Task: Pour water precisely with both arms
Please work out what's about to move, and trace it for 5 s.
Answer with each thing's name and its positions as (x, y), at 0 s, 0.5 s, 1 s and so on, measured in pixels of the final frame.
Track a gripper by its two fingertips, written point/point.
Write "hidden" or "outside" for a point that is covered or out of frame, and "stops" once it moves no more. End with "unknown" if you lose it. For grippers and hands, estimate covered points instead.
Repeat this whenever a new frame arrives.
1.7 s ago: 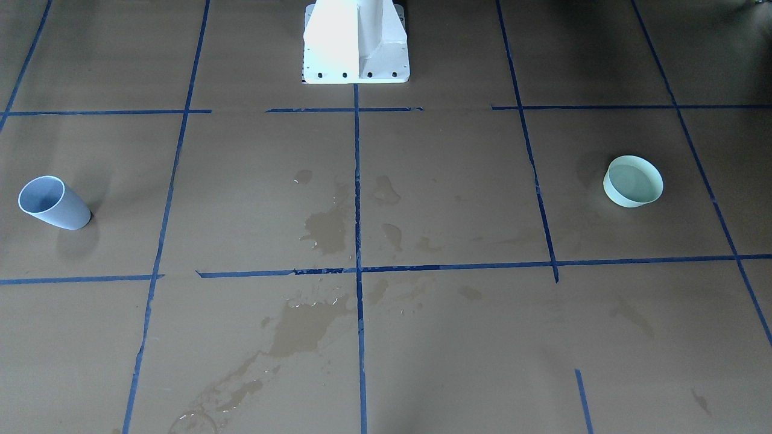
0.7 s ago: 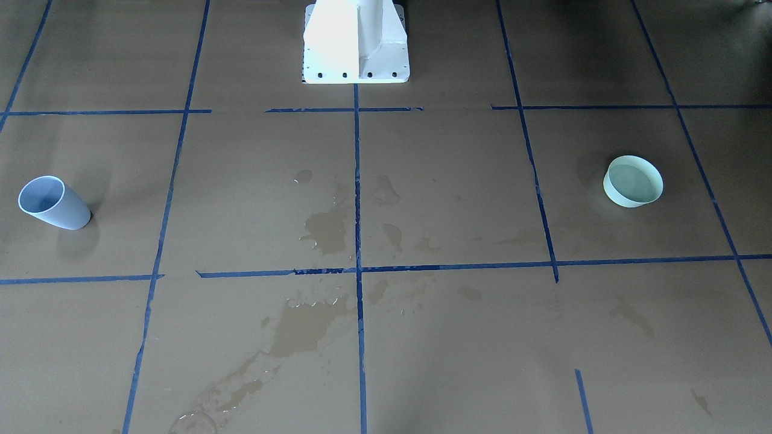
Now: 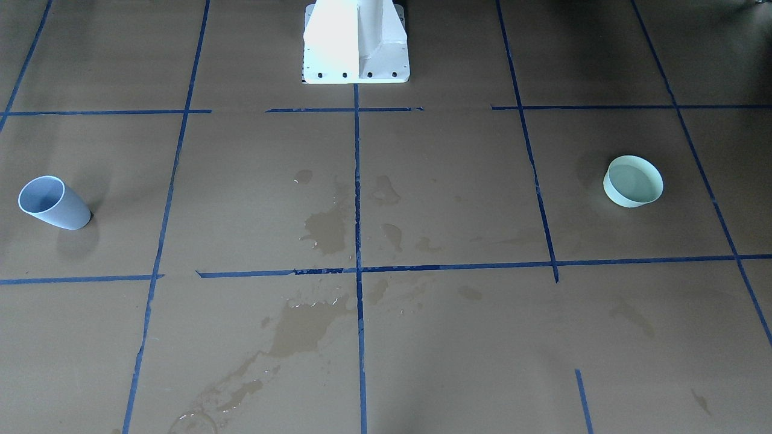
pale green bowl: (633, 181) (633, 181) (633, 181) (633, 181) (633, 181) (633, 181) (633, 181) (633, 181) (634, 181) (610, 185) (583, 191)
robot's left gripper: outside outside/(769, 114) outside/(753, 119) (750, 144)/(710, 142) (703, 159)/(667, 159) (677, 172)/(643, 175) (677, 176)/(644, 180) (670, 179)/(648, 182) (658, 182)/(648, 183) (647, 186)/(646, 186) (617, 191)/(616, 191)

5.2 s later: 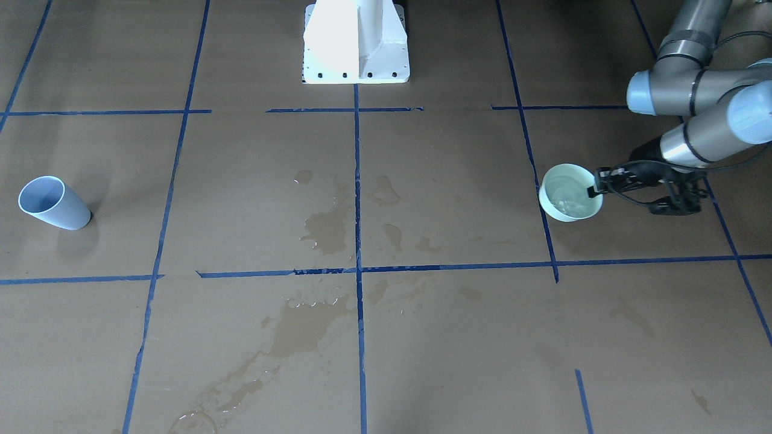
pale green bowl: (571, 193) (500, 192) (429, 192) (376, 192) (365, 194) (353, 196) stops
robot's left gripper: (591, 194)/(590, 194) (518, 194)/(516, 194) (438, 190)/(437, 190) (394, 195)/(393, 195) (378, 197)/(377, 197) (384, 198)/(372, 198) (400, 188)/(362, 186) (418, 177)/(378, 173) (424, 175)/(385, 172) stops
robot's right gripper: outside outside outside outside outside outside outside outside (35, 147)/outside (65, 158)/(17, 170) (74, 164)/(25, 171)

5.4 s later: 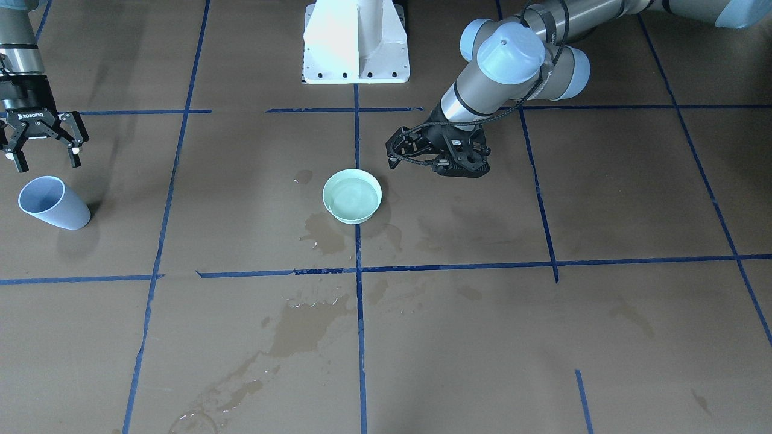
light blue cup: (54, 203) (54, 203) (54, 203) (54, 203) (54, 203) (54, 203) (54, 203) (54, 203) (54, 204) (76, 205) (114, 205)
robot's right gripper: (76, 169)/(28, 173) (82, 179)/(33, 181) (88, 188)/(40, 190) (91, 197)/(43, 199) (92, 199)/(45, 201) (82, 203)/(34, 203) (86, 208)/(38, 208) (79, 211)/(31, 211) (80, 215)/(36, 215) (89, 222)/(44, 222) (131, 215)/(86, 220)

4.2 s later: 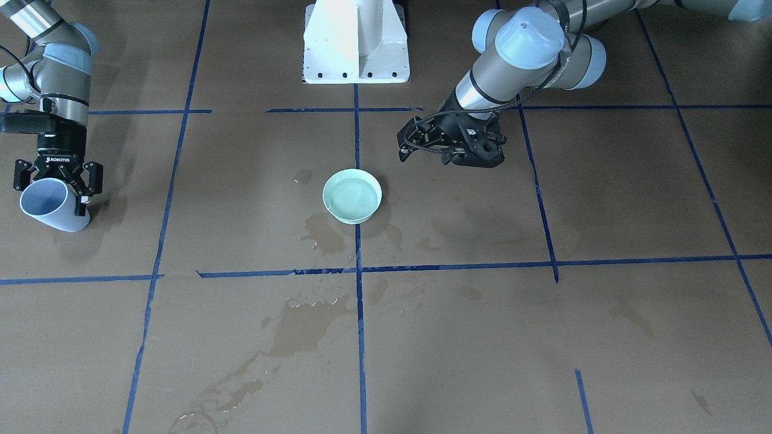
light blue cup: (54, 205) (93, 205) (131, 205) (200, 193) (250, 181) (277, 174) (298, 168) (302, 164) (301, 168) stops
robot's right gripper: (80, 217)/(37, 217) (105, 221)/(59, 223) (152, 212)/(107, 218) (224, 203)/(179, 209) (291, 181)/(251, 188) (311, 180)/(274, 180) (315, 175)/(285, 172) (317, 173)/(295, 166) (311, 176)/(297, 168) (308, 180)/(298, 172) (306, 181)/(302, 173)

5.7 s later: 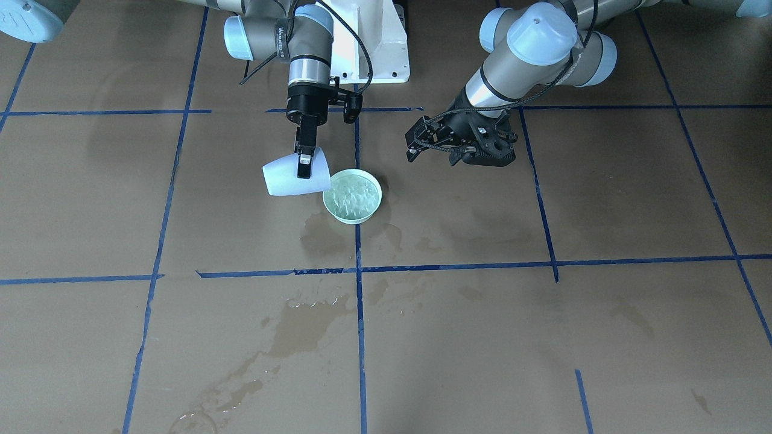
light blue cup: (298, 172) (299, 171) (300, 170) (289, 169) (259, 164) (217, 160) (165, 160) (110, 170) (64, 178) (51, 184) (47, 191)
robot's right gripper: (302, 181)/(306, 172) (305, 180)/(305, 170) (312, 179)/(299, 170) (310, 179)/(282, 171) (280, 175)/(242, 168) (242, 168)/(199, 165) (186, 168)/(144, 168) (126, 180)/(84, 179) (84, 191)/(44, 188) (71, 197)/(32, 195) (66, 205)/(28, 202)

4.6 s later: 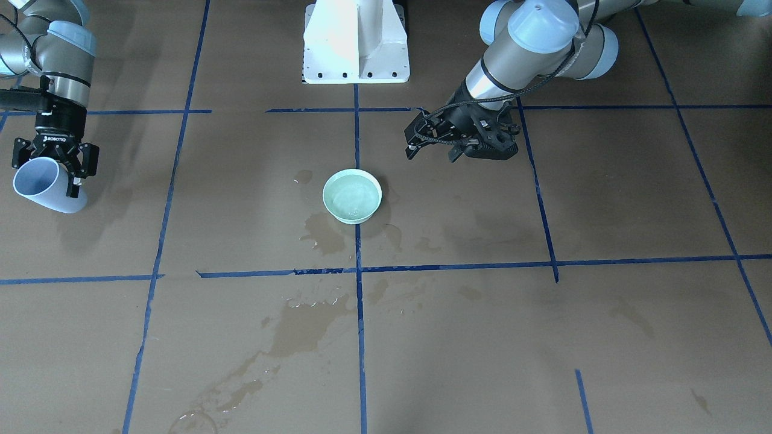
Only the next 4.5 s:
robot's left gripper: (448, 160)/(409, 156) (450, 159)/(412, 157) (450, 159)/(411, 156) (450, 159)/(411, 156) (450, 159)/(411, 156) (449, 158)/(411, 155) (445, 156)/(406, 154) (430, 153)/(392, 152) (411, 162)/(373, 161) (403, 178)/(366, 180)
robot's right gripper: (71, 198)/(32, 196) (66, 206)/(27, 203) (66, 211)/(28, 208) (71, 209)/(25, 206) (66, 206)/(19, 204) (57, 205)/(9, 203) (43, 196)/outside (13, 200)/outside outside outside

